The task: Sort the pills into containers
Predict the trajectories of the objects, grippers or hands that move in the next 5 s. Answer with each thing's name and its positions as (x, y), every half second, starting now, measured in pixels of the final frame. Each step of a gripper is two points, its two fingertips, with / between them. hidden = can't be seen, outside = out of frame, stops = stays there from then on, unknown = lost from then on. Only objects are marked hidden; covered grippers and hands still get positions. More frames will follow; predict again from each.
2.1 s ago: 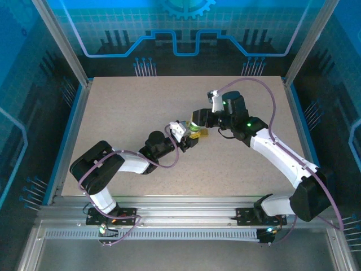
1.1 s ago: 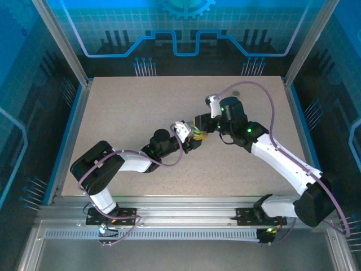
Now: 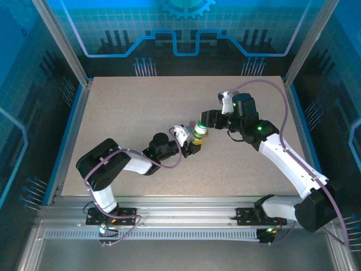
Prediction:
white pill bottle with green cap: (199, 132) (199, 133) (199, 133) (199, 133) (198, 133) (198, 134) (197, 135) (197, 135) (199, 136) (205, 137) (204, 136)
robot's right gripper: (202, 116)/(211, 115) (199, 121)/(206, 121) (198, 122)/(206, 123) (199, 124)/(205, 124) (204, 123)/(204, 123) (200, 124)/(208, 124) (195, 129)/(204, 127) (198, 129)/(203, 128) (201, 128)/(206, 127) (217, 125)/(218, 125) (206, 124)/(219, 124)

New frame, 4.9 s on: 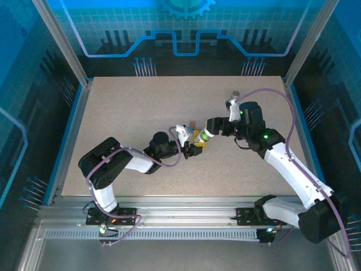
robot's right gripper: (208, 123)/(222, 122) (200, 129)/(211, 129) (203, 127)/(210, 128) (202, 128)/(210, 128) (202, 129)/(210, 128) (203, 129)/(211, 128) (208, 123)/(220, 122) (205, 122)/(211, 122) (213, 126)/(214, 126) (210, 123)/(218, 124) (201, 124)/(210, 124)

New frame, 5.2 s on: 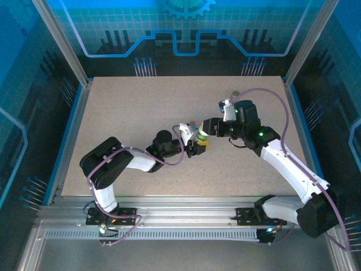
white pill bottle with green cap: (202, 133) (202, 133) (205, 135) (209, 134) (208, 128) (208, 129) (207, 129) (204, 129) (199, 131) (195, 132) (192, 134)
robot's left gripper: (204, 134)/(208, 143) (203, 135)/(208, 143) (206, 141)/(209, 149) (207, 140)/(211, 148) (205, 134)/(210, 141) (205, 133)/(210, 141) (204, 134)/(209, 142) (205, 134)/(210, 142) (198, 136)/(203, 144) (186, 141)/(192, 147) (185, 141)/(191, 146)
robot's right gripper: (202, 125)/(209, 125) (204, 124)/(207, 124) (211, 124)/(211, 124) (216, 122)/(216, 121) (218, 121)/(218, 121) (227, 113)/(232, 113) (217, 121)/(222, 121) (210, 119)/(216, 120) (211, 120)/(220, 120) (217, 128)/(226, 126) (215, 132)/(224, 131)

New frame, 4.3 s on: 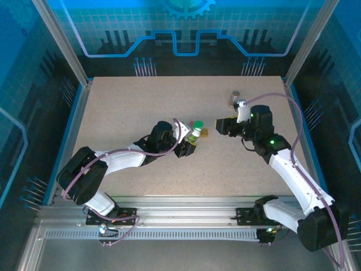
white pill bottle with green cap: (196, 132) (193, 133) (191, 134) (189, 134) (189, 132) (189, 132) (188, 132) hidden hidden hidden hidden
robot's left gripper: (190, 139)/(195, 146) (185, 141)/(191, 147) (182, 142)/(189, 147) (178, 142)/(184, 147) (177, 137)/(183, 143) (177, 135)/(182, 143) (176, 135)/(180, 143) (176, 131)/(178, 141) (176, 127)/(175, 136) (175, 124)/(174, 133) (175, 123)/(172, 132)
robot's right gripper: (216, 121)/(226, 119) (215, 133)/(225, 131) (214, 131)/(223, 130) (214, 132)/(223, 130) (213, 133)/(222, 131) (212, 134)/(221, 132) stops

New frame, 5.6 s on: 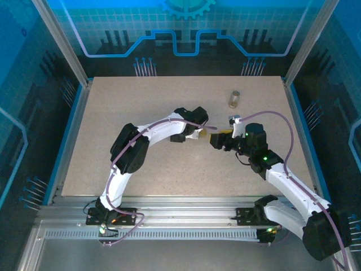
robot's left gripper: (174, 128)/(173, 137) (172, 128)/(174, 137) (173, 132)/(176, 140) (173, 134)/(177, 142) (172, 136)/(176, 143) (169, 133)/(173, 141) (174, 128)/(176, 137) (172, 125)/(171, 134) (172, 127)/(173, 136) (170, 130)/(173, 139) (176, 129)/(181, 136)
robot's right gripper: (210, 135)/(220, 132) (209, 136)/(219, 134) (203, 139)/(214, 137) (197, 134)/(207, 133) (195, 134)/(205, 133) (198, 134)/(207, 134) (206, 128)/(216, 127) (208, 129)/(218, 129) (208, 130)/(218, 130) (208, 132)/(218, 132) (205, 131)/(214, 130)

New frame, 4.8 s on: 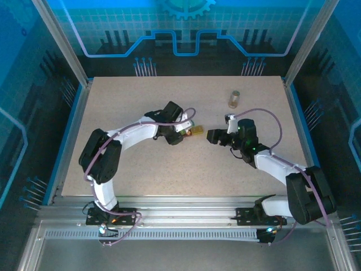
white pill bottle with green cap: (183, 129) (184, 128) (185, 126) (186, 125) (188, 125) (196, 126) (207, 128) (216, 131) (215, 134) stops
robot's left gripper: (173, 131)/(178, 139) (183, 129)/(187, 136) (189, 127)/(191, 136) (191, 130)/(193, 140) (191, 131)/(193, 140) (184, 119)/(193, 137) (155, 111)/(173, 116) (147, 118)/(167, 118) (143, 121)/(162, 116) (187, 122)/(199, 119) (202, 127)/(211, 125)
robot's right gripper: (207, 132)/(217, 132) (199, 129)/(206, 122) (191, 133)/(198, 122) (181, 133)/(186, 123) (183, 131)/(186, 126) (203, 119)/(210, 115) (216, 126)/(224, 125) (213, 128)/(220, 127) (211, 128)/(224, 127) (221, 127)/(233, 128) (219, 125)/(228, 127)

